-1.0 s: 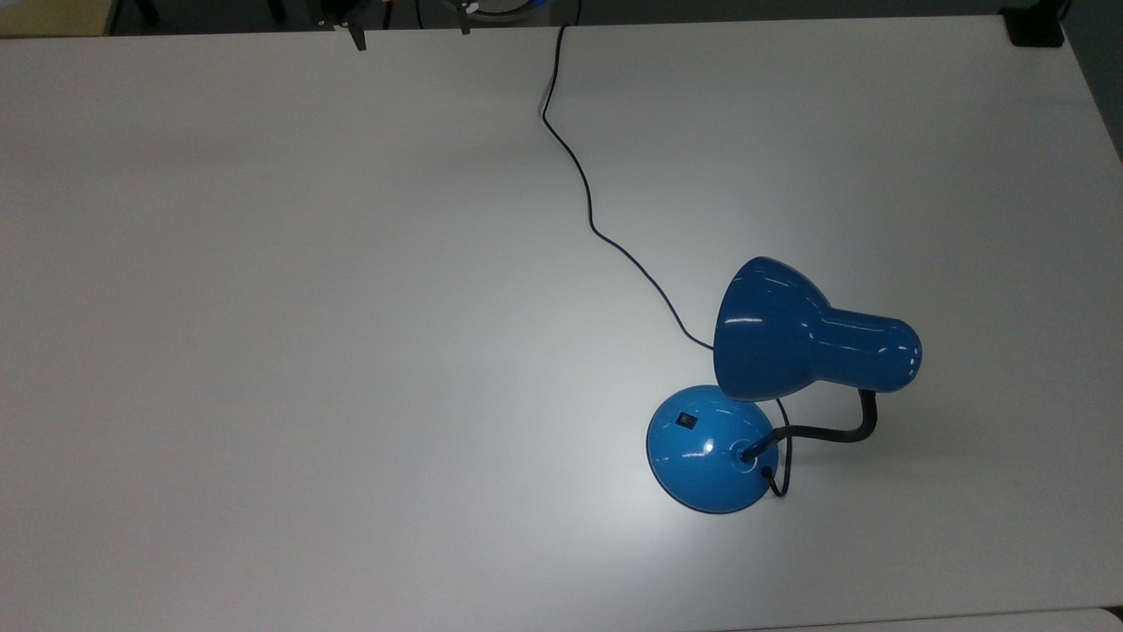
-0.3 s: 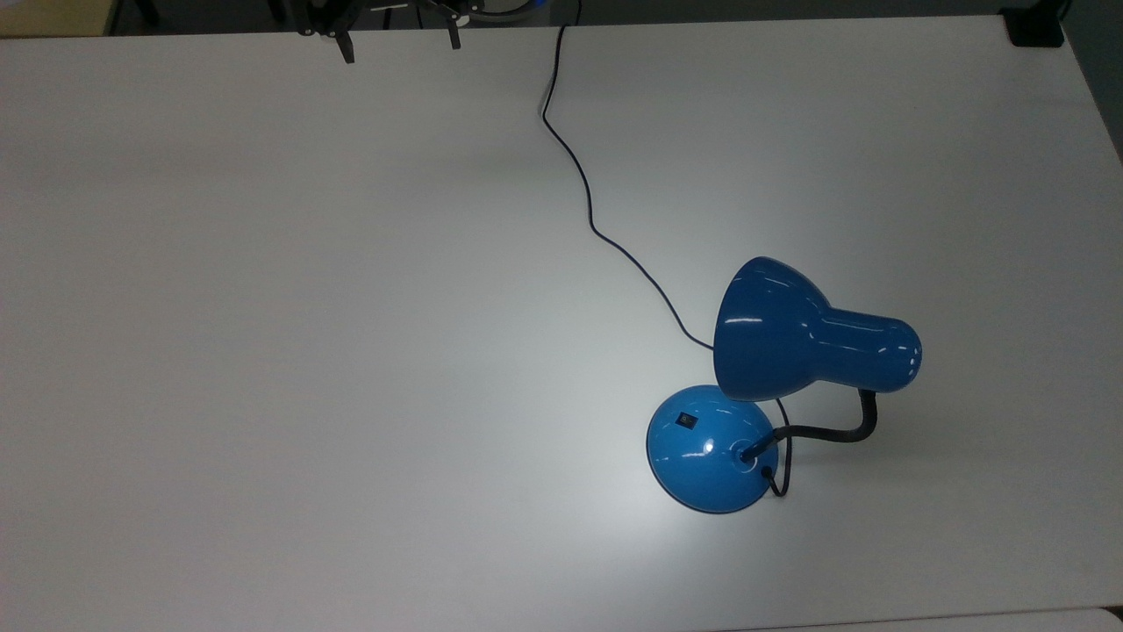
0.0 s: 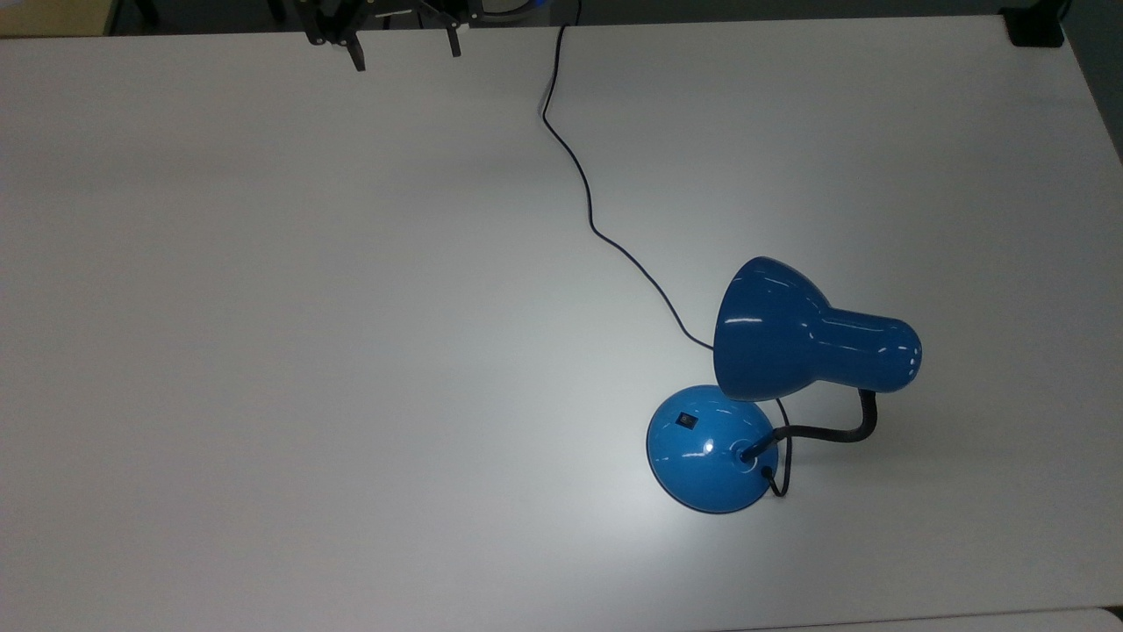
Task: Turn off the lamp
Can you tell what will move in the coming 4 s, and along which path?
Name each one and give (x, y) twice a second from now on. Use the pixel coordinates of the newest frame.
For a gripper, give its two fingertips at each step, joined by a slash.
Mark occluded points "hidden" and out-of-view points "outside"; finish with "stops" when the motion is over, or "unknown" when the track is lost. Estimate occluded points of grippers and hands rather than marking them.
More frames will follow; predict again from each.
gripper: (363, 64)/(452, 51) (494, 194)/(499, 192) (607, 302)/(608, 301) (668, 377)/(669, 376) (680, 416)/(680, 415) (677, 425)/(678, 425) (636, 370)/(637, 369) (463, 143)/(477, 141) (334, 52)/(424, 50)

